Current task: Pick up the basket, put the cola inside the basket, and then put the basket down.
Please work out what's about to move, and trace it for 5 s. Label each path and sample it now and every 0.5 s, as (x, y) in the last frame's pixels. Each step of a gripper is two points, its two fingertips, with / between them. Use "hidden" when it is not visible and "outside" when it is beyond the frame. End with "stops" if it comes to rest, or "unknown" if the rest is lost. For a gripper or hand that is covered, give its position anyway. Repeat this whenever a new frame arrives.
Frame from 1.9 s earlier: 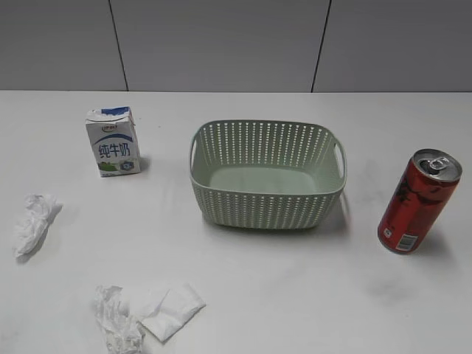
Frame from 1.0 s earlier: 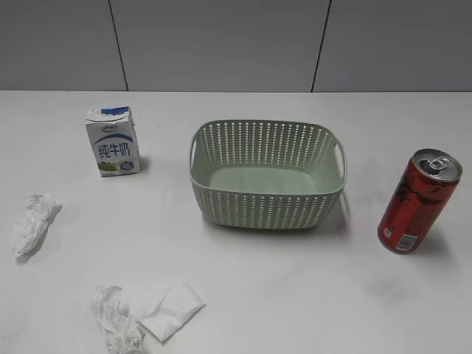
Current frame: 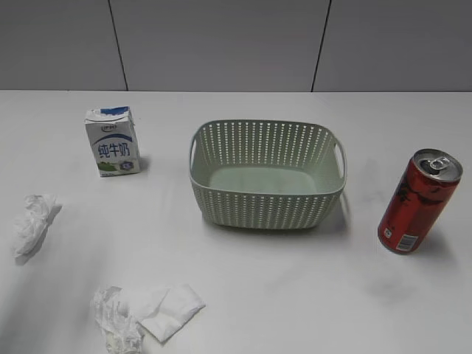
green perforated basket: (268, 174) (268, 174) (268, 174) (268, 174) (261, 176) (257, 150) (255, 149) (255, 167) (254, 186) (257, 190) (258, 194)
robot's left gripper: outside (81, 74)/(126, 78) (164, 121)/(203, 128) (176, 167)/(210, 172) (194, 172)/(195, 172) (174, 123)/(174, 123) (176, 185)/(176, 185) (176, 179)/(176, 179) (176, 178)/(176, 178) (178, 179)/(178, 179) (179, 184)/(179, 184)
robot's right gripper: outside outside outside outside outside outside outside outside (440, 173)/outside outside outside

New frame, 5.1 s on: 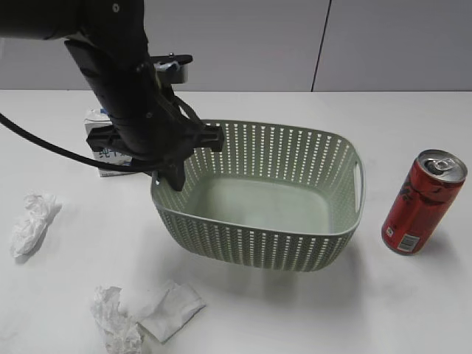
green perforated basket: (258, 195) (252, 190) (246, 186) (243, 183) (243, 177) (249, 168) (250, 172) (249, 175) (247, 178) (254, 194) (258, 199)
red cola can: (423, 202) (423, 202) (423, 202) (423, 202) (423, 202) (424, 202) (428, 202) (434, 165) (440, 127) (364, 117) (304, 172)
robot's left gripper: (179, 185)/(179, 185) (173, 189)/(173, 189) (167, 179)/(167, 179) (165, 176)/(165, 176) (169, 168)/(169, 168) (174, 163)/(174, 163) (176, 166)/(176, 166) (177, 165)/(177, 165) (176, 166)/(176, 166) (182, 181)/(182, 181) (187, 181)/(187, 181)
robot's right gripper: outside outside outside outside outside (436, 153)/outside (431, 174)/outside (423, 197)/(459, 188) (441, 128)/outside (372, 70)/(413, 54) (282, 173)/(313, 151)

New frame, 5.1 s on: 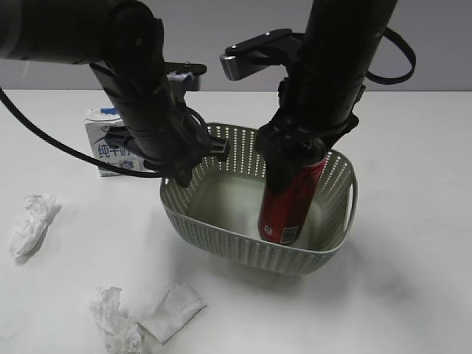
green perforated basket: (259, 198) (260, 201) (254, 200) (246, 178) (250, 158) (257, 155) (254, 167) (252, 171) stops
red cola can: (293, 190) (291, 196) (285, 190) (275, 160) (275, 139) (279, 138) (276, 151) (276, 155) stops
robot's left gripper: (187, 181)/(187, 181) (188, 184)/(188, 184) (184, 192)/(184, 192) (170, 183)/(170, 183) (182, 168)/(182, 168) (191, 165)/(192, 165) (183, 169)/(196, 167) (152, 154)/(197, 147) outside/(17, 80) outside outside
robot's right gripper: (280, 187)/(309, 164) (260, 142)/(301, 118) (394, 65)/(439, 59) outside outside stops

